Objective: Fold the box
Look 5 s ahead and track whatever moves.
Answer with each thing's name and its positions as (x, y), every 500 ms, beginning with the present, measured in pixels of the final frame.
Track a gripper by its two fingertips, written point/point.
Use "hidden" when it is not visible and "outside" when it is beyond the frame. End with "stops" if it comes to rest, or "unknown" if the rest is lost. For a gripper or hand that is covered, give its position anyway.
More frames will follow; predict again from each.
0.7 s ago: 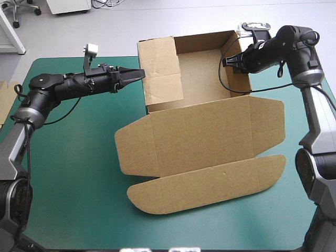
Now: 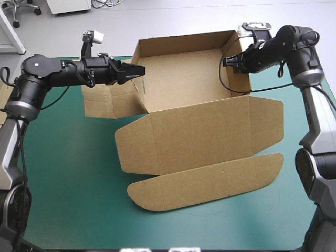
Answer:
brown cardboard box: (192, 123) (194, 124) (193, 124) (192, 125) (193, 124) (198, 124) (203, 125) (205, 126) (206, 127) (201, 125) (190, 124)
left gripper: (145, 69)/(145, 73) (78, 49)/(81, 61) (76, 63)/(78, 73) (89, 85)/(90, 91) (108, 93)/(109, 97) (125, 79)/(125, 82) (137, 67)/(137, 71) (145, 73)/(145, 77) (150, 80)/(150, 84) (153, 77)/(152, 81) (148, 72)/(147, 77)

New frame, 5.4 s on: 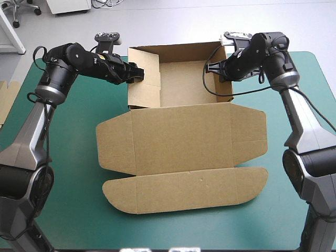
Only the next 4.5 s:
brown cardboard box: (182, 131) (177, 130) (174, 132) (172, 135) (173, 136) (174, 140) (172, 147) stops
left gripper: (143, 74)/(142, 79) (139, 84)/(136, 87) (136, 87)/(131, 89) (133, 87)/(127, 87) (133, 89)/(128, 88) (135, 93)/(130, 93) (135, 101)/(129, 100) (136, 102)/(130, 102) (140, 102)/(130, 101) (145, 102)/(129, 101)
right gripper: (219, 79)/(225, 78) (215, 81)/(220, 81) (213, 84)/(218, 84) (212, 88)/(217, 88) (212, 89)/(218, 89) (212, 92)/(218, 92) (210, 99)/(215, 99) (210, 101)/(216, 101) (209, 102)/(219, 102) (207, 102)/(222, 104)

